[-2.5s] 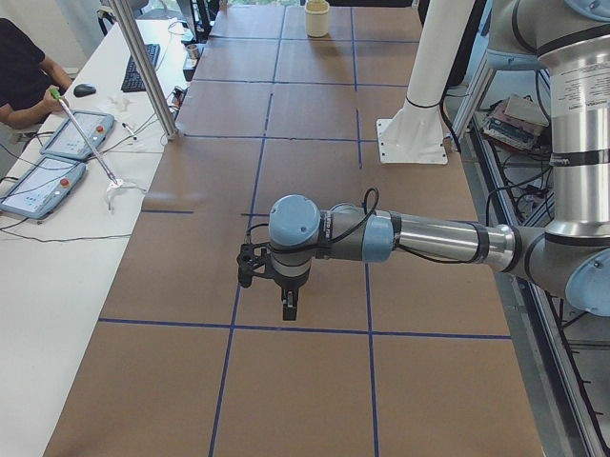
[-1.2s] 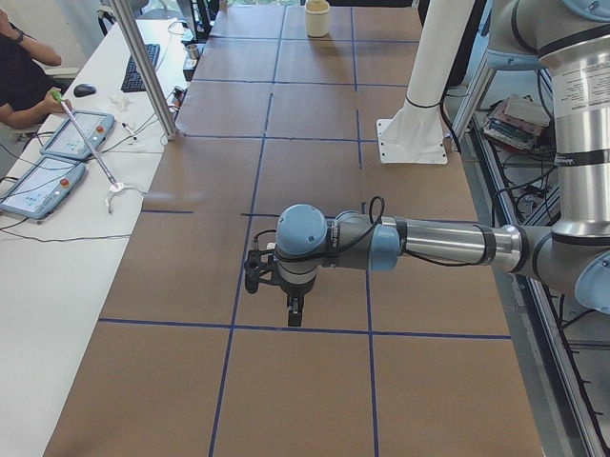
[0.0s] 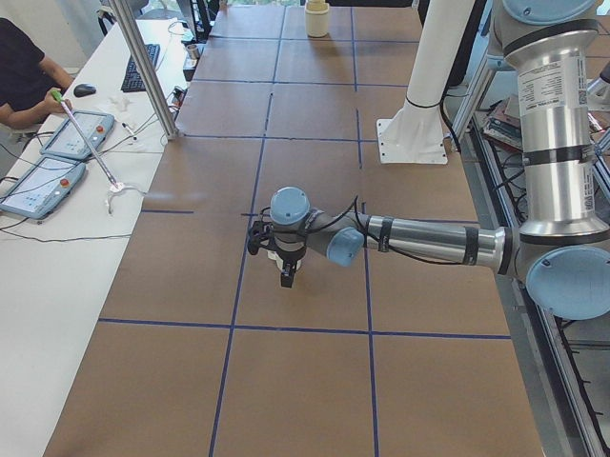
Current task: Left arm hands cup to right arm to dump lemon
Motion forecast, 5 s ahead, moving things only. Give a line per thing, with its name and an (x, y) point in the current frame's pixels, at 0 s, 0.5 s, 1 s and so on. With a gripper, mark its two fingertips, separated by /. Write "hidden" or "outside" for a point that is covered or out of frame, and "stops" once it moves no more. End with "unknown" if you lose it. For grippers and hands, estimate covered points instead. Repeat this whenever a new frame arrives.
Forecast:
white mug: (288, 257) (288, 257) (288, 256) (287, 251) (287, 230) (287, 183) (287, 142) (287, 129) (287, 116) (295, 107) (305, 102)
robot's left gripper: (289, 283)/(295, 255) (280, 276)/(288, 250) (281, 274)/(289, 251) (284, 265)/(287, 256) (279, 238)/(279, 237) (275, 184)/(275, 183) (294, 143)/(293, 142) (293, 119)/(292, 118) (293, 113)/(292, 113) (304, 107)/(304, 106) (313, 103)/(313, 103)
robot's right gripper: (328, 6)/outside (328, 8)/(328, 2) (329, 9)/(328, 3) (329, 10)/(328, 3) (325, 15)/(323, 9) (317, 31)/(312, 27) (305, 57)/(300, 51) (311, 82)/(304, 74) (324, 98)/(315, 88) (320, 103)/(312, 90) (321, 103)/(313, 91)

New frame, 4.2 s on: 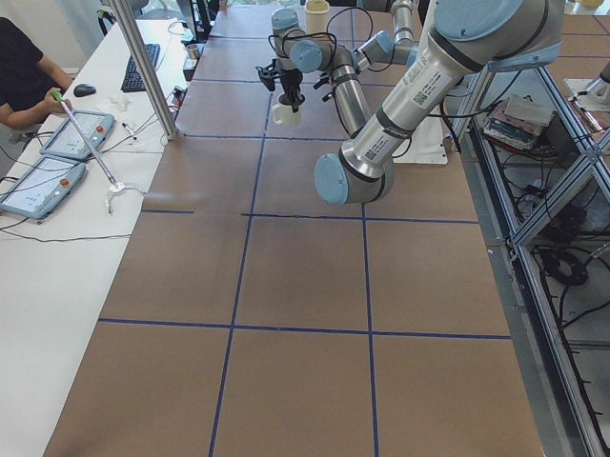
white mug: (287, 111) (299, 105) (306, 101) (311, 98) (314, 96) (315, 94) (317, 93) (320, 91) (316, 80) (303, 58) (291, 37)
robot's left gripper: (296, 112)/(296, 112) (308, 105)/(308, 104) (314, 103)/(314, 102) (319, 100)/(319, 99) (323, 99)/(323, 98) (326, 96)/(326, 95) (327, 95)/(326, 94) (333, 93)/(324, 81) (325, 86)/(313, 69) (314, 93)/(302, 75) (310, 103)/(299, 85)
robot's right gripper: (323, 102)/(314, 91) (320, 103)/(312, 90) (322, 104)/(314, 91) (324, 105)/(316, 93) (324, 106)/(316, 93) (323, 107)/(315, 94) (322, 107)/(314, 95) (324, 108)/(317, 96) (323, 103)/(316, 91) (307, 79)/(303, 70) (289, 53)/(289, 46)

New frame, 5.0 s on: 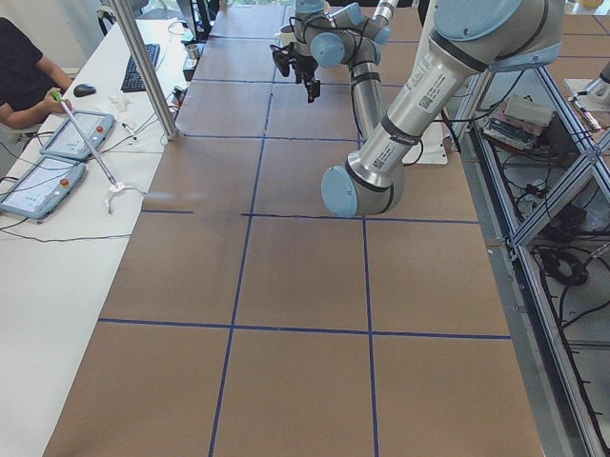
robot's right gripper: (289, 54)/(289, 46) (293, 28)/(296, 28) (308, 14)/(311, 21) (314, 1)/(318, 14) outside/(318, 11) outside/(317, 6) outside/(320, 1) outside outside/(316, 3) outside/(306, 11) (283, 4)/(287, 19)

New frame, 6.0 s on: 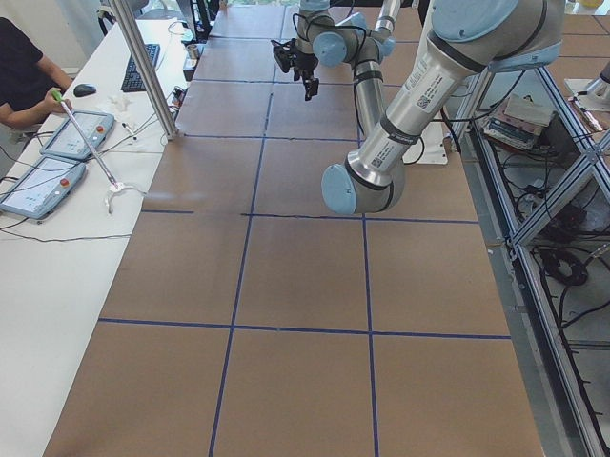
white mug: hidden (303, 89) (306, 93) (308, 96) (308, 96) (308, 96) (308, 96) (309, 95) (311, 93) (311, 95) (300, 123)
robot's left gripper: (307, 101)/(297, 82) (304, 94)/(295, 75) (304, 93)/(294, 77) (310, 95)/(301, 82) (320, 99)/(314, 87) (321, 100)/(317, 93) (320, 99)/(317, 93) (320, 98)/(318, 94) (319, 97)/(319, 96) (320, 91)/(320, 90) (311, 95)/(311, 95)
robot's right gripper: (288, 66)/(290, 66) (301, 96)/(301, 88) (306, 109)/(306, 99) (307, 113)/(307, 101) (307, 113)/(307, 101) (307, 112)/(306, 100) (308, 111)/(307, 100) (309, 111)/(308, 100) (312, 114)/(310, 101) (314, 120)/(312, 107) (310, 119)/(308, 106)

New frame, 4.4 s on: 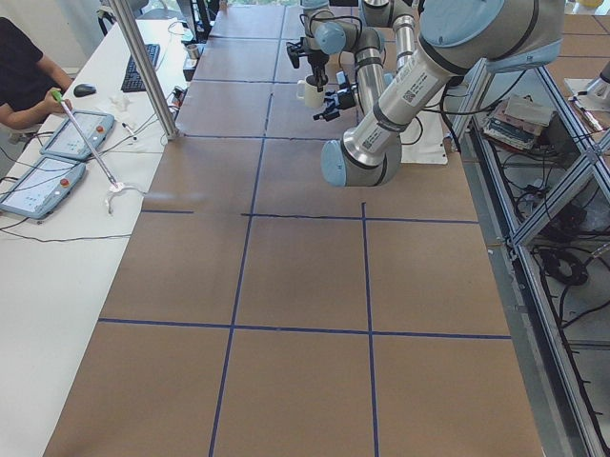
white mug: (313, 91) (301, 120) (289, 148) (282, 177) (289, 208) (296, 238) (291, 250) (291, 253) stops
robot's left gripper: (320, 92)/(320, 91) (313, 92)/(312, 91) (295, 131)/(295, 130) (284, 183)/(284, 183) (290, 225)/(290, 224) (297, 243)/(298, 242) (293, 256)/(293, 255) (292, 264)/(292, 252) (272, 250)/(272, 223) (270, 259)/(276, 231) (283, 279)/(289, 248)
robot's right gripper: (314, 119)/(312, 106) (311, 120)/(309, 107) (303, 103)/(301, 92) (302, 79)/(300, 69) (303, 59)/(301, 48) (302, 41)/(301, 32) (301, 38)/(300, 30) (300, 35)/(299, 27) (298, 24)/(298, 18) (306, 9)/(304, 0) (322, 6)/outside

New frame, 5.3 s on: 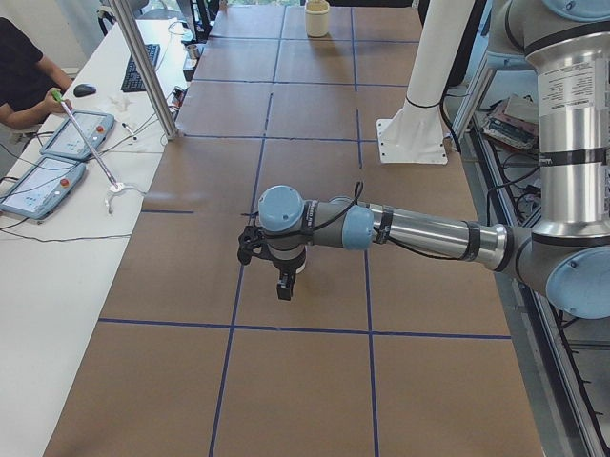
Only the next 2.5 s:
robot's left gripper: (289, 293)/(295, 261) (290, 307)/(295, 273) (291, 309)/(294, 275) (292, 308)/(294, 274) (297, 311)/(299, 277) (305, 312)/(306, 277)

